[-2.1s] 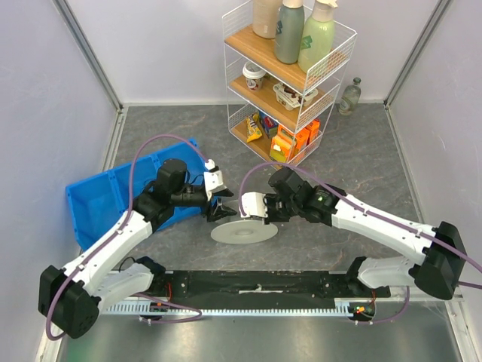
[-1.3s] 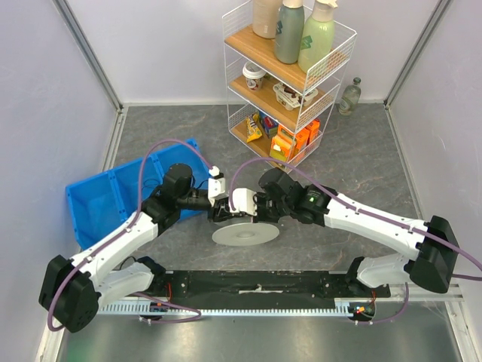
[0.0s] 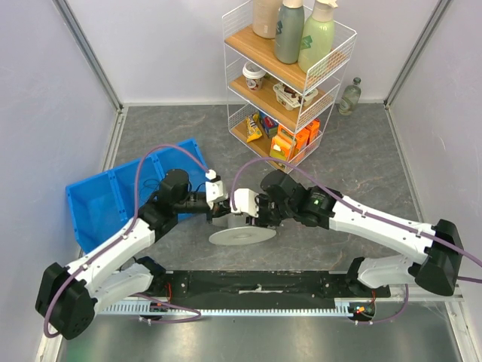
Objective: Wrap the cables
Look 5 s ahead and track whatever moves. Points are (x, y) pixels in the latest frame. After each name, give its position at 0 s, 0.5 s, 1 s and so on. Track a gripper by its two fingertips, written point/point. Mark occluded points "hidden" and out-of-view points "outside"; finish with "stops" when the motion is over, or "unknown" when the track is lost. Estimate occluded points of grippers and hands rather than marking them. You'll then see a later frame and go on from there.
white cable spool: (241, 225) (232, 233) (233, 225) (237, 215) (241, 210) (246, 198) (249, 187) (249, 188) (250, 189) (250, 181) (243, 163)
thin red wire: hidden (305, 225) (306, 223) (304, 213) (301, 198) (301, 193) (300, 190) (299, 191) (297, 192) (291, 196) (279, 201)
robot's left gripper: (242, 209)/(242, 209) (234, 216)/(234, 216) (234, 207)/(234, 207) (234, 194)/(234, 194) (236, 185)/(236, 185) (237, 171)/(237, 171) (235, 157)/(235, 157) (236, 157)/(236, 157) (236, 159)/(236, 159) (237, 158)/(237, 158) (224, 131)/(224, 131)
robot's right gripper: (256, 222)/(256, 209) (278, 200)/(287, 176) (296, 195)/(307, 173) (300, 226)/(303, 204) (296, 236)/(297, 214) (290, 233)/(290, 218) (288, 232)/(290, 213) (291, 227)/(289, 209) (298, 236)/(291, 221) (293, 226)/(293, 226) (297, 225)/(297, 225)

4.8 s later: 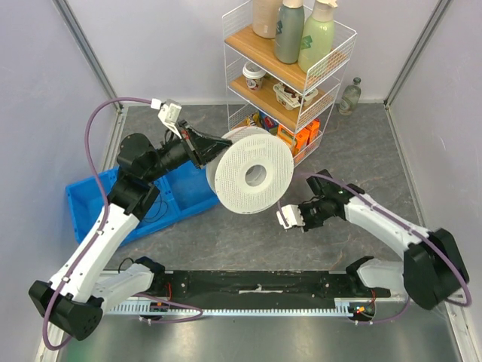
white cable spool: (250, 170) (226, 150) (216, 152) (226, 163) (233, 168) (219, 214) (207, 208) (211, 183) (213, 173) (213, 143) (213, 130)
thin red wire: (283, 201) (270, 201) (280, 203) (284, 202) (288, 216) (299, 190) (303, 164) (308, 163) (313, 164) (307, 171) (300, 179)
robot's left gripper: (230, 140)/(230, 140) (206, 129)/(206, 129) (198, 133)/(198, 133) (214, 143)/(214, 143) (220, 143)/(220, 143) (217, 195)/(217, 195) (208, 187)/(208, 187) (206, 161)/(206, 161) (201, 148)/(201, 148) (193, 116)/(193, 116) (178, 110)/(178, 110)
robot's right gripper: (297, 225)/(297, 225) (301, 217)/(301, 217) (305, 215)/(305, 215) (298, 200)/(298, 200) (304, 221)/(304, 221) (320, 178)/(320, 178) (359, 138)/(359, 138) (368, 156)/(368, 156) (380, 162)/(380, 162) (362, 185)/(362, 185) (344, 189)/(344, 189)

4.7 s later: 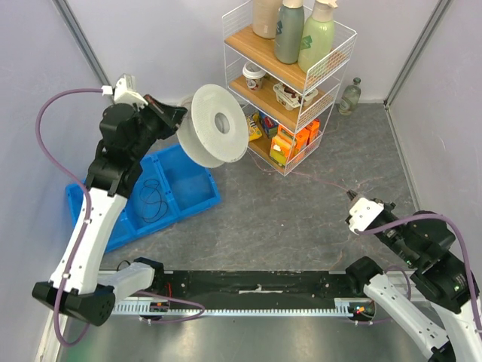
white cable spool: (212, 127) (213, 133) (221, 149) (232, 171) (240, 199) (239, 199) (235, 167) (236, 136) (240, 128) (235, 130) (232, 144)
thin red wire: (303, 175) (297, 182) (296, 178) (298, 166) (295, 162) (294, 159) (294, 160) (288, 169) (271, 181) (256, 185) (240, 194)
robot's left gripper: (185, 109)/(185, 109) (183, 115)/(183, 115) (203, 124)/(203, 124) (223, 147)/(223, 147) (237, 173)/(237, 173) (234, 181)/(234, 181) (219, 145)/(219, 145) (205, 107)/(205, 107) (213, 112)/(213, 112) (212, 108)/(212, 108) (209, 121)/(209, 121)
robot's right gripper: (348, 190)/(348, 190) (336, 190)/(336, 190) (318, 193)/(318, 193) (312, 171)/(312, 171) (321, 137)/(321, 137) (326, 138)/(326, 138) (330, 160)/(330, 160) (309, 186)/(309, 186) (281, 202)/(281, 202) (262, 205)/(262, 205) (267, 205)/(268, 200)

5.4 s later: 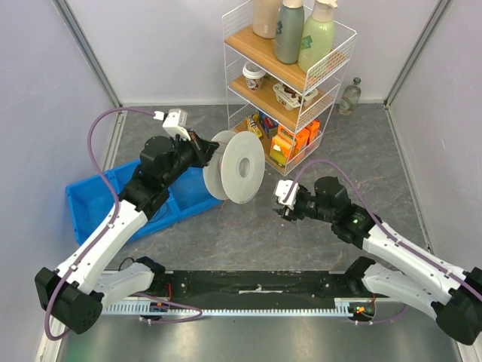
white cable spool: (234, 166) (236, 165) (236, 166) (236, 167) (236, 167) (234, 168) (228, 168) (225, 170) (228, 192) (229, 208) (222, 225)
thin red wire: (224, 205) (225, 203) (225, 203) (225, 203) (225, 203) (224, 202) (221, 200) (219, 194) (224, 180) (241, 171) (247, 180)
robot's left gripper: (217, 143)/(217, 143) (219, 142)/(219, 142) (219, 143)/(219, 143) (220, 144)/(220, 144) (220, 145)/(220, 145) (220, 145)/(220, 145) (211, 141)/(211, 141) (212, 147)/(212, 147) (221, 168)/(221, 168) (227, 182)/(227, 182) (221, 205)/(221, 205)
robot's right gripper: (273, 209)/(278, 193) (285, 250)/(277, 230) (285, 259)/(276, 244) (281, 260)/(274, 248) (278, 255)/(275, 250) (275, 251)/(275, 251) (247, 239)/(247, 239) (231, 201)/(231, 201) (227, 154)/(227, 154) (252, 101)/(252, 101) (280, 92)/(280, 92)

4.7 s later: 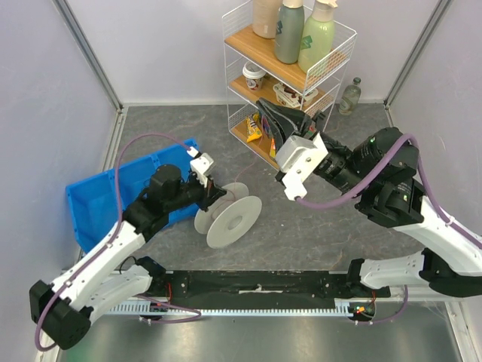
white cable spool: (228, 215) (219, 230) (216, 230) (230, 200) (218, 144) (198, 125) (197, 125) (208, 134) (223, 148) (235, 165) (241, 175)
thin red wire: (241, 174) (250, 183) (261, 194) (270, 197) (260, 159) (248, 149) (243, 151) (234, 159) (227, 165) (234, 166) (244, 168)
robot's left gripper: (226, 191)/(226, 191) (218, 211)/(218, 211) (211, 206)/(211, 206) (214, 177)/(214, 177) (194, 130)/(194, 130) (167, 115)/(167, 115) (166, 115)/(166, 115) (174, 117)/(174, 117) (200, 127)/(200, 127) (234, 156)/(234, 156) (241, 176)/(241, 176)
robot's right gripper: (259, 98)/(259, 98) (289, 89)/(289, 89) (315, 107)/(315, 107) (329, 139)/(329, 139) (321, 157)/(321, 157) (314, 172)/(314, 172) (299, 186)/(299, 186) (274, 203)/(274, 203) (247, 191)/(247, 191) (241, 161)/(241, 161) (275, 119)/(275, 119)

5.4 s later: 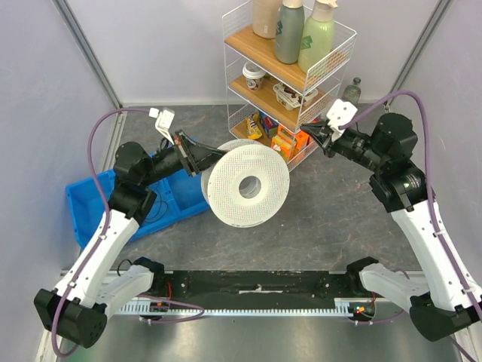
white cable spool: (246, 183) (243, 157) (241, 135) (239, 125) (240, 120) (245, 124) (253, 140) (258, 159) (265, 172) (277, 191) (285, 198)
thin red wire: (252, 169) (250, 155) (246, 142) (242, 133) (240, 128) (244, 129) (251, 144) (256, 162) (263, 175) (276, 192) (284, 199)
robot's left gripper: (226, 152)/(226, 152) (218, 126)/(218, 126) (213, 113)/(213, 113) (210, 110)/(210, 110) (212, 104)/(212, 104) (218, 109)/(218, 109) (228, 123)/(228, 123) (235, 141)/(235, 141) (246, 159)/(246, 159) (261, 179)/(261, 179) (268, 184)/(268, 184)
robot's right gripper: (304, 124)/(304, 124) (305, 141)/(305, 141) (299, 150)/(299, 150) (275, 156)/(275, 156) (250, 145)/(250, 145) (246, 143)/(246, 143) (248, 152)/(248, 152) (252, 173)/(252, 173) (263, 191)/(263, 191) (279, 210)/(279, 210) (288, 217)/(288, 217)

